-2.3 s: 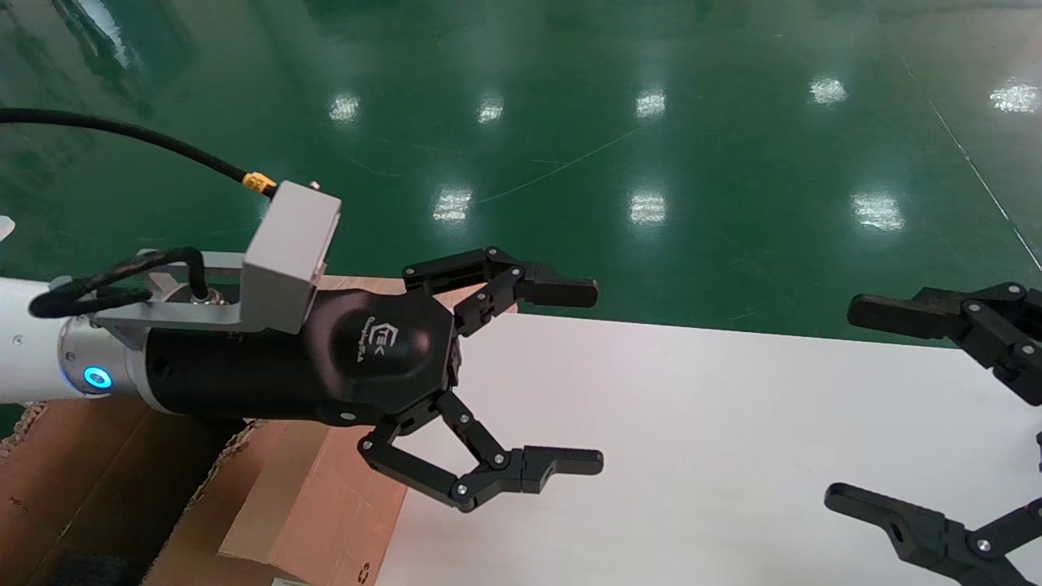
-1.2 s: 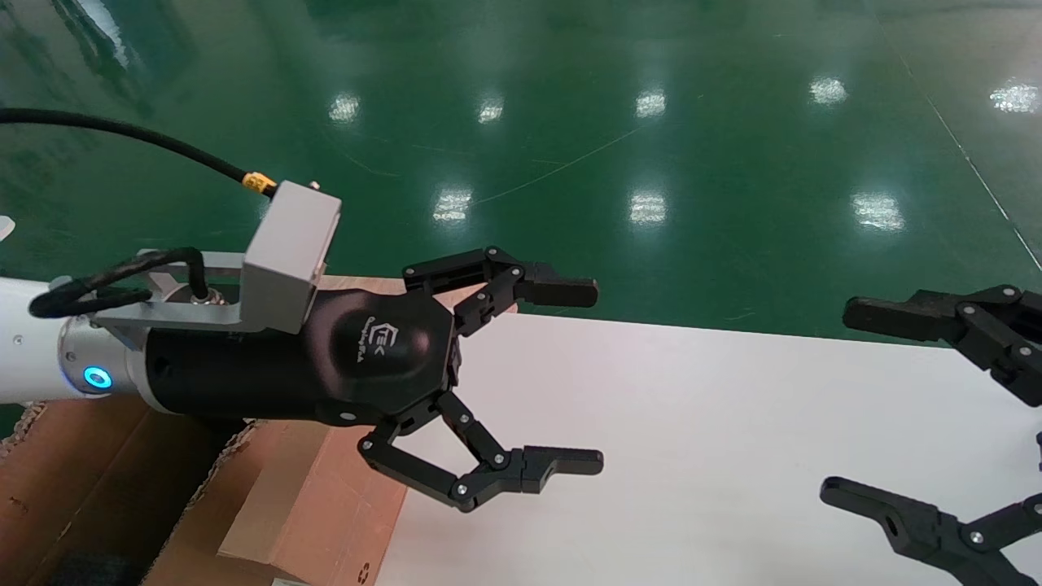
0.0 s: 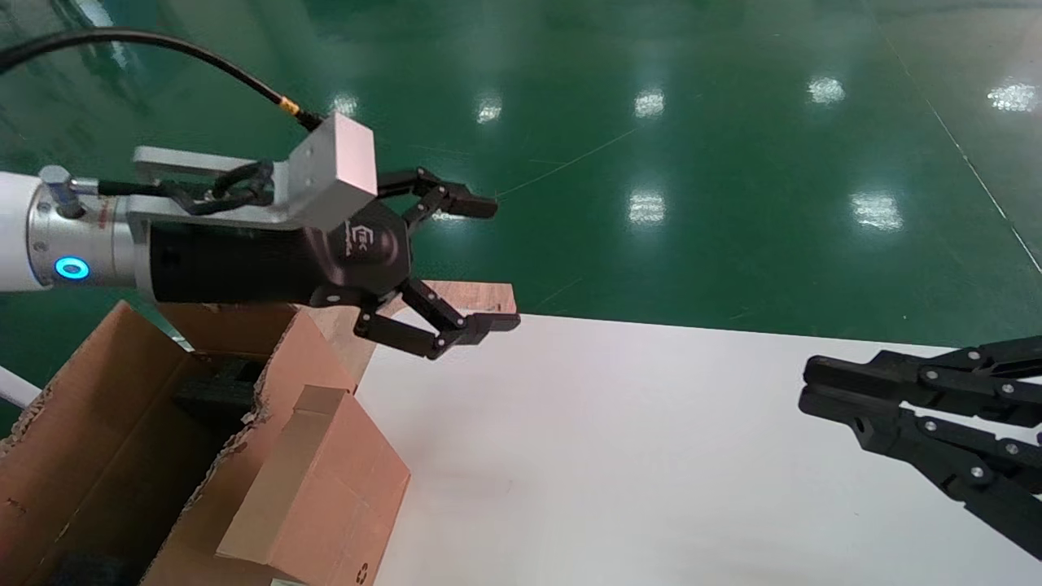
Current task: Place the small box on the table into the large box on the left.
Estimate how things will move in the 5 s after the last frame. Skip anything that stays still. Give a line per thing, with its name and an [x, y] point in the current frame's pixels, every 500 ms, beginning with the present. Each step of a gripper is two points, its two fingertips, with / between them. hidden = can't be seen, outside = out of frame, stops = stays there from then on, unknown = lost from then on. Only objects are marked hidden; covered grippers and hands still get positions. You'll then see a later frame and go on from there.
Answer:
left black gripper: [495, 208]/[518, 321] [461, 295]/[476, 356] [427, 383]/[435, 392] [395, 395]/[403, 406] [364, 407]/[371, 419] [337, 421]/[344, 434] [331, 439]/[339, 457] [320, 449]/[328, 469] [306, 448]/[313, 467] [308, 459]/[315, 481] [311, 468]/[319, 492]

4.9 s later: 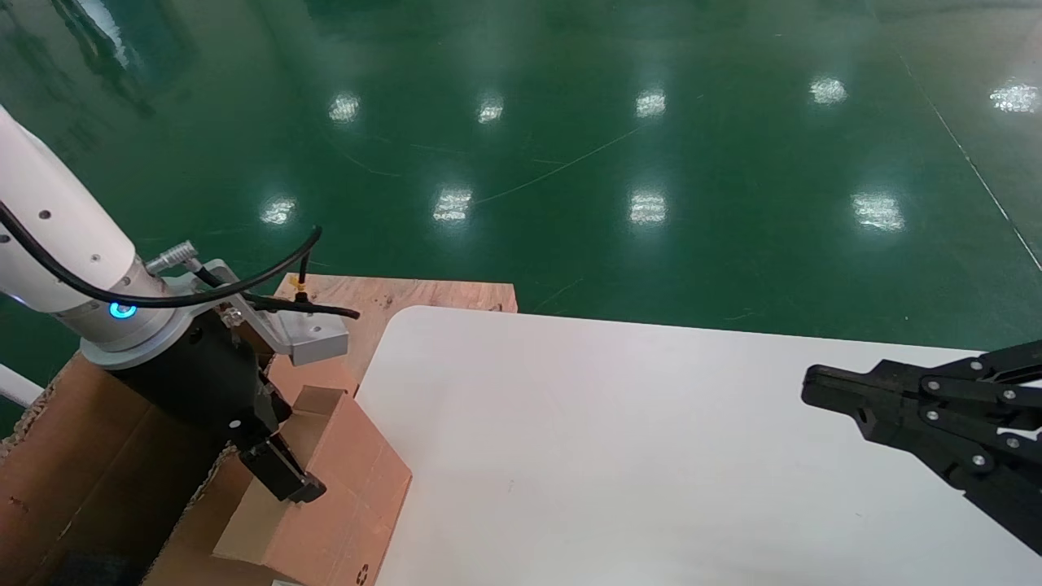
small cardboard box: [314, 496] [315, 496] [315, 496] [313, 496] [304, 499] [335, 426] [310, 150] [151, 124] [102, 244] [88, 381] [79, 432]
left black gripper: [309, 469]/[317, 493] [315, 465]/[324, 488] [318, 464]/[326, 487] [316, 467]/[323, 488] [312, 463]/[317, 481] [331, 405]/[336, 419] [286, 134]/[285, 151] [83, 105]/[70, 127] [37, 220]/[25, 240] [39, 353]/[33, 368] [43, 401]/[39, 415]
right black gripper: [806, 378]/[803, 391] [806, 378]/[803, 391] [806, 375]/[802, 394] [808, 363]/[801, 408] [821, 332]/[803, 448] [842, 314]/[820, 484] [851, 310]/[826, 494] stops

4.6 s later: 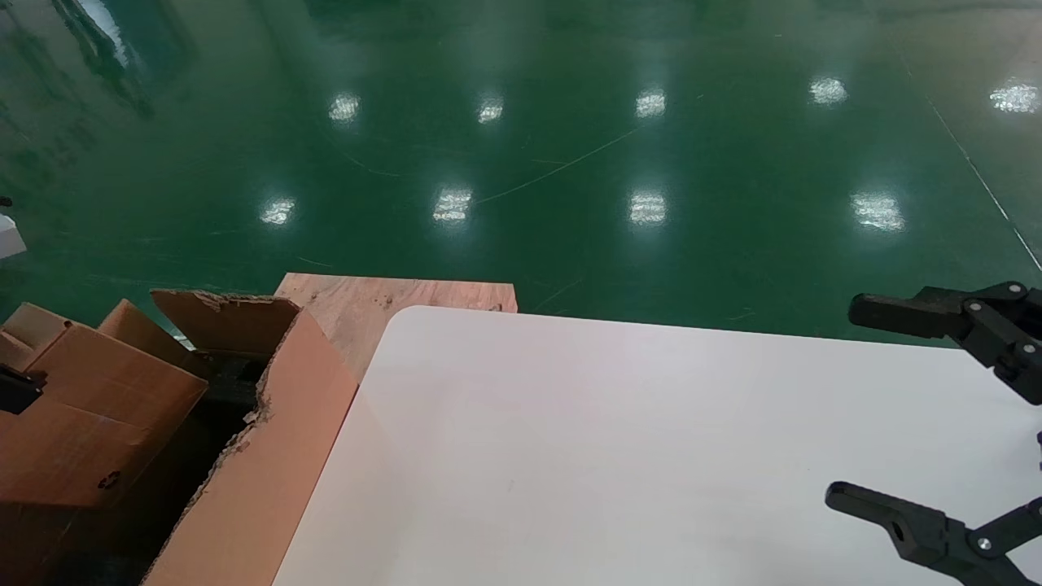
small cardboard box: [85, 409] [78, 438] [71, 467] [63, 490] [52, 491] [40, 493] [40, 493] [46, 494] [72, 485] [128, 471] [173, 500]
left black gripper: [39, 379]/[34, 394] [44, 406]/[41, 421] [48, 433]/[47, 447] [49, 454]/[49, 469] [34, 454]/[34, 468] [19, 454]/[19, 467] [15, 454]/[15, 467] [17, 454]/[17, 467] [13, 454]/[12, 469] [15, 451]/[11, 471] [77, 419]/[74, 434]

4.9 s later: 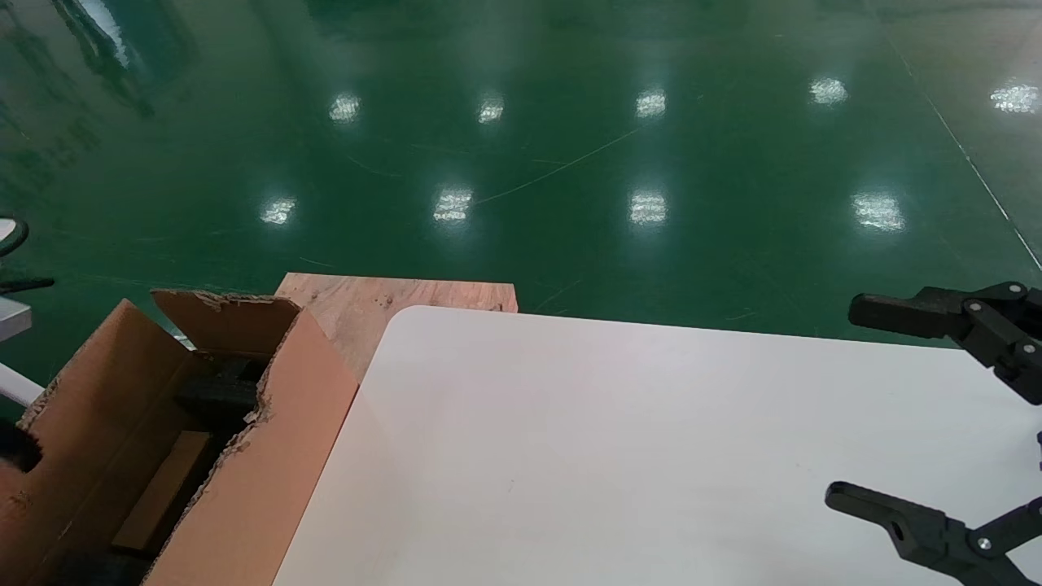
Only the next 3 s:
left black gripper: [34, 446]/[31, 462] [249, 313]/[244, 323] [352, 297]/[359, 324] [428, 309]/[449, 361] [501, 319]/[531, 397] [564, 316]/[583, 431] [614, 314]/[624, 457]

